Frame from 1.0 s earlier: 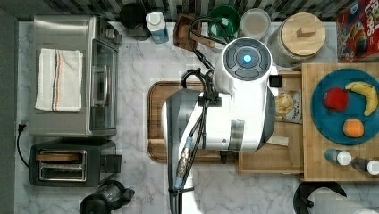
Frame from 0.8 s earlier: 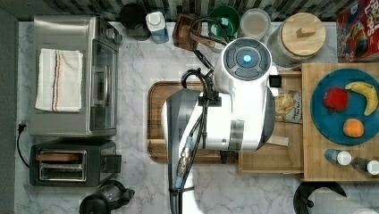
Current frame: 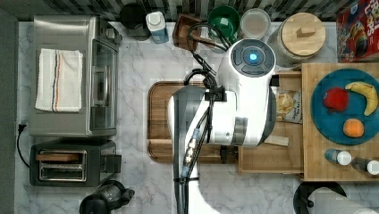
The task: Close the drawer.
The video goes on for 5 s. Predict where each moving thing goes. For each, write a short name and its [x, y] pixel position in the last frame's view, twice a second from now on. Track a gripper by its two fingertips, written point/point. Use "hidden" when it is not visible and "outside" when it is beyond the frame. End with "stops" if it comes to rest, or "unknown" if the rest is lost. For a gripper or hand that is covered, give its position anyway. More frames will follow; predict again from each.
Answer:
wooden drawer with black handle: [271, 122] [271, 122] [271, 122] [271, 122] [272, 122] [274, 122] [280, 122] [297, 122] [321, 122] [328, 122] [332, 122]
bag of potato chips: [277, 106] [277, 106] [277, 106] [277, 106] [277, 106] [279, 106] [285, 106] [302, 105] hidden hidden hidden
pale rectangular bar: [272, 140] [272, 140] [272, 140] [272, 140] [273, 140] [274, 140] [281, 140] [297, 140] hidden hidden hidden
gripper: [230, 105]/[218, 95] [227, 100]/[202, 85] [202, 117]/[186, 111] [194, 119]/[189, 118] [207, 117]/[202, 117] [221, 113]/[216, 113] [230, 121]/[225, 122] [247, 121]/[242, 122] [272, 122]/[267, 122] [283, 121]/[279, 121] [284, 117]/[279, 118]

